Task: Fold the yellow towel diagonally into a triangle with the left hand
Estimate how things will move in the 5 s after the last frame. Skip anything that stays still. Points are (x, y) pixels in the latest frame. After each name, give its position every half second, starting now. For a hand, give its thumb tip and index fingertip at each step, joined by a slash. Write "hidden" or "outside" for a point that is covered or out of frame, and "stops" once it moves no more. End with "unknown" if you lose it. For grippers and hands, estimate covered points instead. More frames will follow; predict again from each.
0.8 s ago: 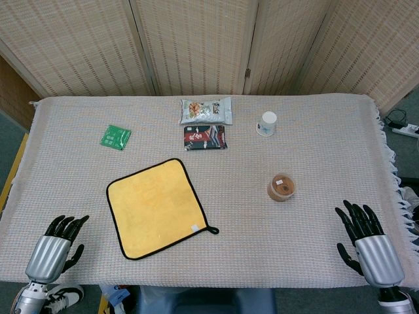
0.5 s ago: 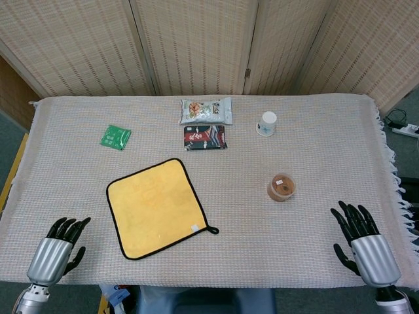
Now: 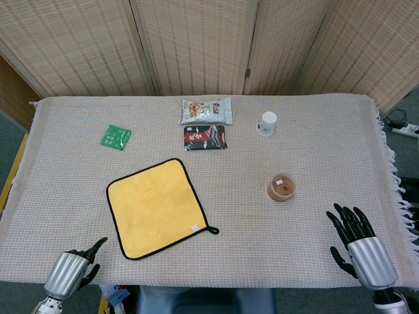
yellow towel with dark backing: (156, 208) (156, 208) (156, 208) (156, 208) (156, 208) (157, 206) (159, 202) (162, 197) (164, 194) (166, 192) (167, 191)
left robot hand: (98, 265)/(107, 238) (120, 274)/(121, 263) (130, 266)/(130, 256) (130, 260)/(131, 251) (128, 254)/(129, 248) (129, 245)/(130, 240) (139, 224)/(141, 219) (156, 202)/(158, 197) (166, 184)/(169, 180) (171, 176)/(174, 173) (174, 172)/(177, 169)
right robot hand: (332, 247)/(327, 212) (331, 245)/(326, 210) (333, 245)/(329, 210) (334, 244)/(330, 209) (334, 244)/(330, 209) (335, 243)/(331, 208) (341, 242)/(339, 205) (358, 237)/(362, 199) (371, 231)/(379, 193) (376, 229)/(387, 191) (382, 228)/(394, 190)

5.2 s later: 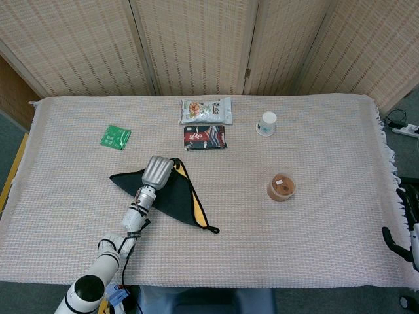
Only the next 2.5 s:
left robot hand: (175, 170)/(178, 167) (175, 168)/(178, 166) (178, 167)/(181, 165) (177, 164)/(181, 158) (168, 166)/(178, 147) (143, 196)/(150, 167)
right robot hand: (384, 228)/(397, 190) (388, 226)/(401, 189) (390, 226)/(403, 189) (388, 227)/(401, 190) (378, 229)/(388, 191) (359, 233)/(363, 196)

